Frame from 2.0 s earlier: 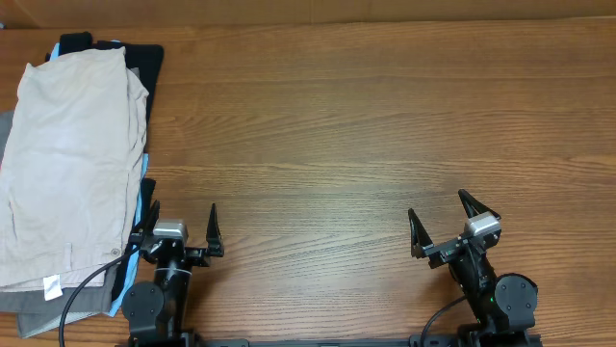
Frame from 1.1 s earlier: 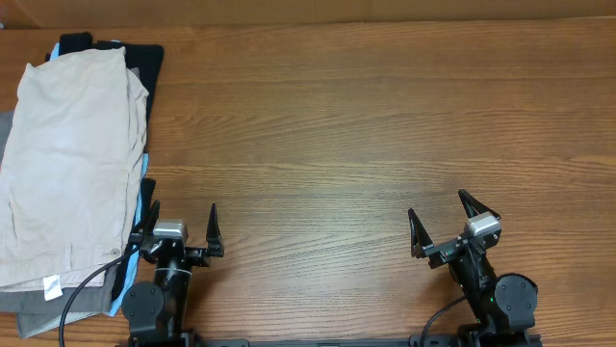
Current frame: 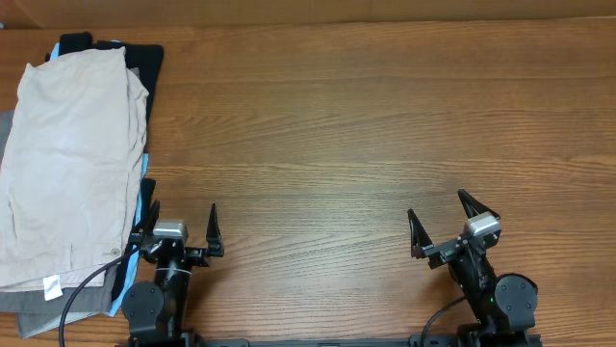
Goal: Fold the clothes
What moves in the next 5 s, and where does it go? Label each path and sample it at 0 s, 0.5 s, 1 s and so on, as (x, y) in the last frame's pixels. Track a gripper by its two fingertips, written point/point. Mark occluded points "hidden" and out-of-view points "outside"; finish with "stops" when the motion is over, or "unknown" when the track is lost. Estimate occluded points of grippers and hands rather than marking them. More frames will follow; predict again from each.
beige shorts: (71, 172) (71, 172) (71, 172) (71, 172) (71, 172) (71, 172) (95, 157) (126, 140) (179, 125) (294, 125) (294, 125)
robot's left gripper: (160, 203)/(213, 205) (146, 190)/(201, 190) (135, 113)/(194, 114) (49, 76)/(106, 68) outside/(39, 123) (11, 183)/(33, 168) (40, 166)/(40, 166) (106, 82)/(106, 82) (299, 70)/(299, 70) (408, 128)/(432, 150) (298, 23)/(342, 38)
robot's right gripper: (410, 211)/(458, 192) (414, 212)/(461, 186) (416, 156)/(463, 129) (372, 117)/(405, 110) (365, 125)/(392, 121) (344, 137)/(369, 130) (345, 132)/(367, 125) (400, 116)/(418, 119) (466, 113)/(487, 124) (521, 110)/(541, 126) (468, 94)/(493, 101)

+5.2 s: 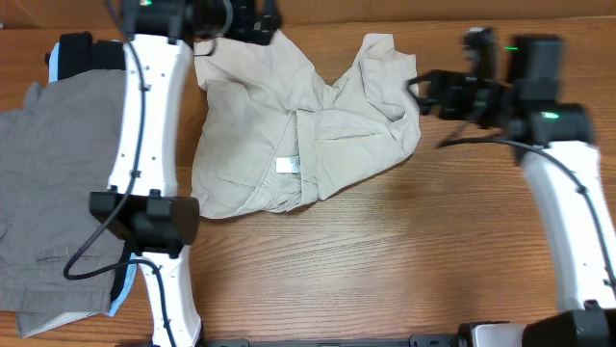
beige shorts: (294, 125) (294, 125) (294, 125) (325, 131) (342, 159) (343, 191) (343, 198) (345, 195) (354, 182) (363, 169) (368, 165)
robot's left gripper: (230, 14)/(276, 20) (160, 17)/(207, 15) (150, 24)/(197, 20) (165, 60)/(208, 53) (206, 60)/(247, 63) (225, 40)/(268, 53) (231, 37)/(273, 50) (230, 48)/(270, 59) (225, 66)/(260, 71) (223, 93)/(258, 97) (250, 139)/(295, 151)
robot's right gripper: (400, 87)/(429, 88) (303, 126)/(330, 123) (313, 151)/(326, 149) (381, 147)/(381, 147) (412, 175)/(412, 175) (377, 242)/(391, 244) (366, 251)/(390, 258) (347, 226)/(373, 226) (395, 223)/(396, 223) (431, 165)/(431, 165) (441, 164)/(441, 164)

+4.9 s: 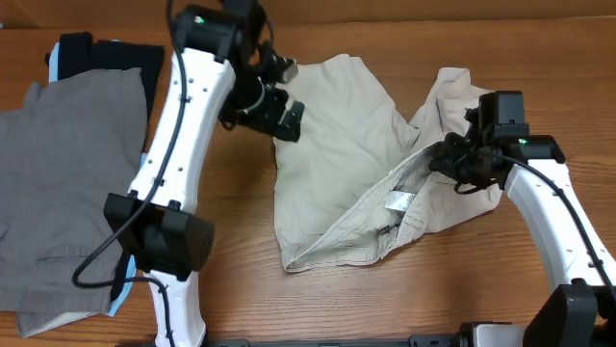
beige shorts: (368, 165) (368, 165) (368, 165) (368, 165) (366, 156) (356, 135) (361, 160) (367, 185) (358, 152) (345, 135) (334, 126)
robot's left gripper: (254, 126)/(297, 138) (255, 197)/(302, 211) (260, 250)/(302, 268) (269, 239)/(295, 248) (270, 216)/(270, 216) (210, 59)/(210, 59) (162, 15)/(163, 16) (148, 93)/(148, 93) (221, 38)/(221, 38) (218, 16)/(264, 19) outside
robot's right gripper: (440, 163)/(440, 163) (440, 163)/(441, 163) (440, 164)/(440, 164) (440, 164)/(440, 165) (447, 154)/(448, 155) (490, 103)/(491, 104) (566, 115)/(567, 116) (572, 161)/(572, 161) (496, 81)/(496, 81) (448, 35)/(487, 48) (444, 59)/(487, 75)

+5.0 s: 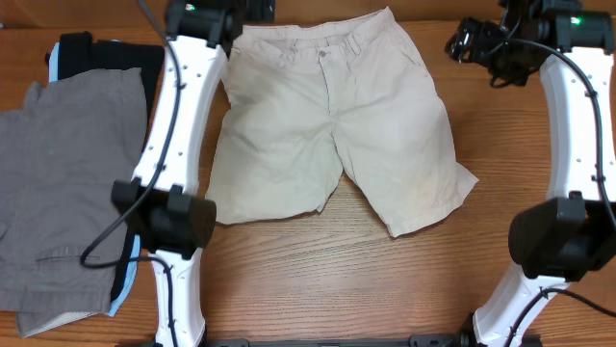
beige shorts: (334, 126) (334, 126) (334, 126) (363, 130) (385, 136) (389, 137) (381, 137) (370, 137) (365, 136) (373, 133) (380, 131)
robot's left gripper: outside (204, 27)/(258, 35) (207, 29)/(261, 38) (210, 33)/(262, 42) (220, 9)/(271, 20) (246, 33)/(286, 41) (262, 64)/(278, 68) (263, 86)/(263, 86) (236, 67)/(236, 67) (234, 73)/(234, 73) (250, 100)/(250, 100)
robot's right gripper: (445, 56)/(488, 72) (429, 121)/(469, 136) (439, 163)/(456, 170) (483, 154)/(483, 154) (497, 119)/(510, 132) (414, 126)/(432, 134) (401, 148)/(420, 154) (395, 199)/(413, 205) (391, 221)/(411, 228) (399, 221)/(399, 221) (470, 152)/(473, 154)

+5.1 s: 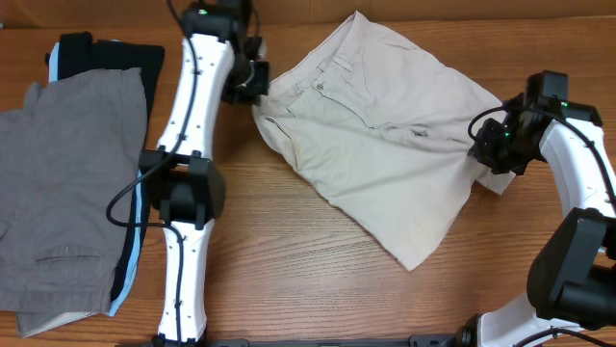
beige shorts: (382, 130) (385, 136) (383, 140) (383, 141) (383, 142) (371, 138) (355, 133) (343, 127) (345, 116) (346, 110) (346, 110)
robot's left gripper: (262, 102)/(262, 102) (263, 114)/(264, 114) (249, 103)/(249, 103) (252, 101)/(252, 101) (247, 106)/(247, 106) (222, 79)/(222, 79) (211, 67)/(211, 67) (222, 54)/(222, 54) (221, 32)/(255, 31) (213, 48)/(258, 49) (207, 49)/(252, 56)
robot's right gripper: (468, 155)/(478, 161) (451, 165)/(475, 174) (385, 232)/(411, 238) (358, 268)/(387, 273) (377, 283)/(377, 283) (410, 264)/(410, 264) (440, 244)/(440, 244) (476, 115)/(477, 115) (442, 110)/(464, 119) (421, 130)/(463, 148) (404, 163)/(404, 163)

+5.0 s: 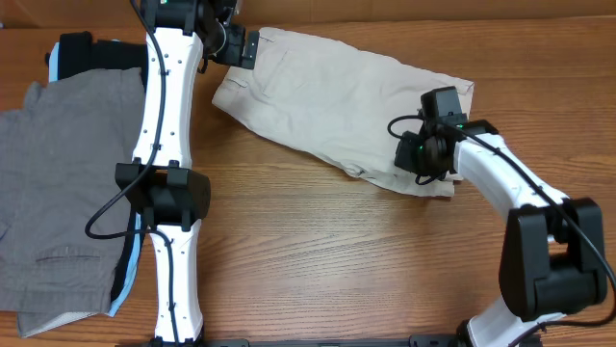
beige shorts: (346, 110) (346, 110) (352, 112) (357, 113) (357, 114) (353, 123) (347, 133) (347, 133) (346, 133) (333, 128) (300, 101)
robot's left gripper: (207, 49)/(252, 56) (205, 54)/(250, 63) (207, 55)/(252, 63) (225, 67)/(264, 77) (232, 104)/(268, 113) (228, 141)/(267, 145) (222, 158)/(263, 160) (224, 139)/(263, 139) (249, 138)/(251, 138) (233, 120)/(234, 120) (231, 79)/(233, 79)
robot's right gripper: (404, 163)/(404, 163) (407, 191)/(407, 191) (452, 190)/(452, 190) (444, 159)/(449, 162) (436, 151)/(447, 157) (435, 152)/(447, 160) (428, 147)/(454, 161) (427, 140)/(456, 155) (437, 135)/(448, 141) (427, 131)/(427, 131) (408, 170)/(408, 170)

